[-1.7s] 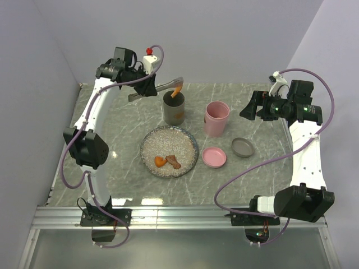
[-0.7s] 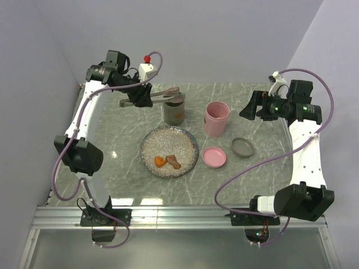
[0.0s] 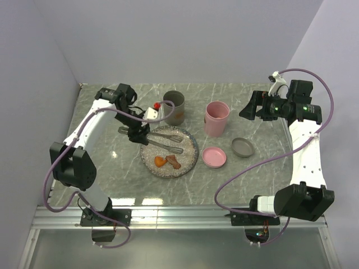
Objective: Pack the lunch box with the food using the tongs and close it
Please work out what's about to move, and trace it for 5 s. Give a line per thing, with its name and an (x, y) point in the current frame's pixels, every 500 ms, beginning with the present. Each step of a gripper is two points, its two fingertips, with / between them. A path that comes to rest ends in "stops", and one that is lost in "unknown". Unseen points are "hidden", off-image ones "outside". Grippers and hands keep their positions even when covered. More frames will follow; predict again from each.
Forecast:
metal tongs: (153, 138) (151, 146) (149, 146) (150, 146) (150, 147) (150, 135) (149, 119) (152, 105) (151, 98) stops
brown meat piece: (173, 162) (173, 162) (173, 162) (173, 162) (173, 162) (177, 148) (181, 129) (183, 107) (179, 96) (175, 100) hidden
robot's left gripper: (150, 134)/(148, 144) (148, 142)/(145, 152) (147, 141)/(144, 152) (149, 142)/(145, 152) (149, 144)/(146, 150) (150, 144)/(147, 150) (149, 121)/(148, 128) (149, 100)/(151, 106) (146, 99)/(148, 104) (144, 97)/(147, 103) (144, 96)/(148, 104)

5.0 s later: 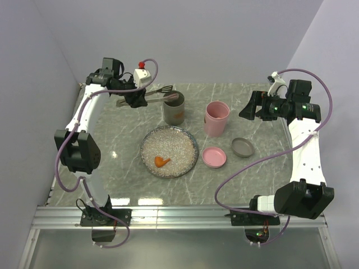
metal tongs: (149, 98) (140, 126) (139, 147) (143, 155) (148, 155) (149, 156) (150, 156) (149, 156) (153, 152) (153, 148) (153, 140)
orange chicken drumstick: (161, 162) (161, 162) (161, 162) (161, 162) (161, 162) (161, 162) (161, 162) (162, 162) (170, 159) (174, 155) (177, 144)
robot's left gripper: (144, 97)/(148, 105) (133, 119)/(135, 129) (136, 150)/(138, 159) (139, 155)/(142, 162) (144, 155)/(148, 161) (146, 155)/(149, 161) (146, 156)/(149, 161) (147, 158)/(149, 161) (152, 153)/(153, 156) (151, 150)/(153, 153) (151, 144)/(152, 147)

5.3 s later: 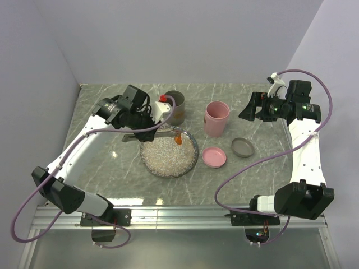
metal tongs: (153, 135) (152, 111) (151, 98) (148, 100) (137, 107) (126, 114) (120, 124) (121, 135) (125, 139) stops
orange chicken drumstick: (178, 138) (177, 112) (174, 99) (172, 99) hidden hidden hidden hidden hidden hidden hidden
robot's left gripper: (151, 136)/(153, 140) (152, 110)/(154, 113) (147, 100)/(150, 102) (148, 99)/(153, 103) (127, 94)/(134, 97) (112, 119)/(120, 120) (114, 129)/(123, 130) (114, 141)/(125, 142) (116, 143)/(129, 144) (115, 139)/(130, 141) (116, 110)/(130, 119)
robot's right gripper: (239, 115)/(255, 116) (240, 115)/(255, 116) (240, 116)/(255, 116) (240, 116)/(255, 116) (240, 117)/(255, 117) (240, 119)/(256, 118) (242, 121)/(258, 119) (242, 122)/(258, 120) (242, 124)/(259, 121) (243, 127)/(259, 123) (246, 132)/(263, 127)

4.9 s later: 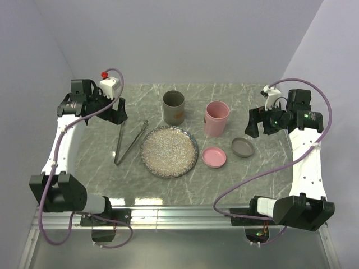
pink round lid: (214, 157) (214, 157) (214, 157) (214, 157) (214, 157) (216, 143) (196, 124) (180, 113) (175, 109) (176, 110) (179, 104)
robot's left gripper: (112, 110)/(127, 118) (170, 140)/(170, 158) (209, 152)/(201, 165) (212, 158)/(207, 166) (208, 165)/(207, 167) (210, 159)/(210, 159) (199, 141)/(199, 141) (185, 125)/(185, 125) (183, 124)/(183, 124) (185, 126)/(185, 126) (186, 127)/(186, 127)
robot's right gripper: (245, 132)/(263, 126) (241, 132)/(256, 128) (246, 125)/(258, 127) (251, 122)/(263, 125) (252, 122)/(263, 125) (263, 109)/(273, 113) (258, 101)/(263, 104) (212, 113)/(210, 113) (198, 109)/(192, 113) (188, 110)/(181, 113) (182, 112)/(181, 112)

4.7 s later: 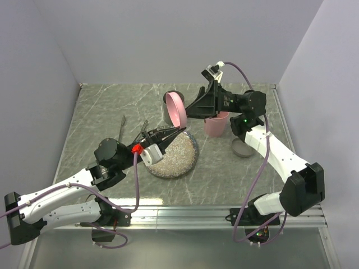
pink round lid: (176, 110) (180, 100) (185, 90) (204, 87) (215, 98) (215, 105) (214, 108) (216, 109) stops
robot's left gripper: (186, 126)/(186, 126) (186, 126)/(187, 127) (178, 111)/(192, 137) (156, 93)/(176, 106) (144, 98)/(165, 107) (145, 100)/(165, 109) (146, 100)/(165, 109) (145, 100)/(165, 109) (145, 100)/(165, 109) (145, 102)/(165, 111) (144, 103)/(164, 111)
robot's right gripper: (185, 111)/(180, 114) (182, 112)/(182, 112) (190, 94)/(190, 94) (210, 77)/(210, 77) (219, 96)/(219, 96) (217, 103)/(217, 103) (216, 106)/(216, 106) (220, 106)/(220, 106) (220, 110)/(220, 110) (219, 110)/(219, 110) (222, 109)/(222, 109)

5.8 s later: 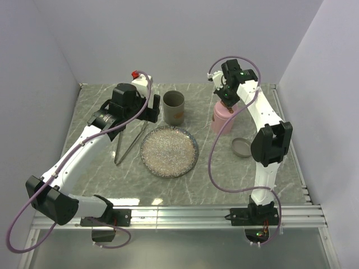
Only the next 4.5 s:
pink round lid: (226, 110) (232, 110) (238, 111) (239, 112) (235, 112) (232, 111) (232, 110) (235, 108) (242, 106) (246, 105)
pink cylindrical container: (224, 118) (228, 118) (233, 119) (235, 119) (232, 119) (231, 119) (231, 118) (232, 118) (237, 116) (240, 115)
robot's left gripper: (139, 105)/(159, 111) (138, 105)/(157, 111) (137, 106)/(157, 111) (137, 106)/(157, 111) (137, 107)/(156, 112) (136, 108)/(156, 112) (135, 107)/(155, 112) (132, 107)/(152, 111) stops
robot's right gripper: (229, 108)/(229, 108) (232, 108)/(232, 108) (241, 109)/(241, 109) (259, 115)/(259, 115) (240, 109)/(240, 109) (231, 109)/(234, 107) (221, 106)/(227, 101) (212, 117)/(217, 109) (221, 128)/(225, 120) (228, 123)/(231, 116)

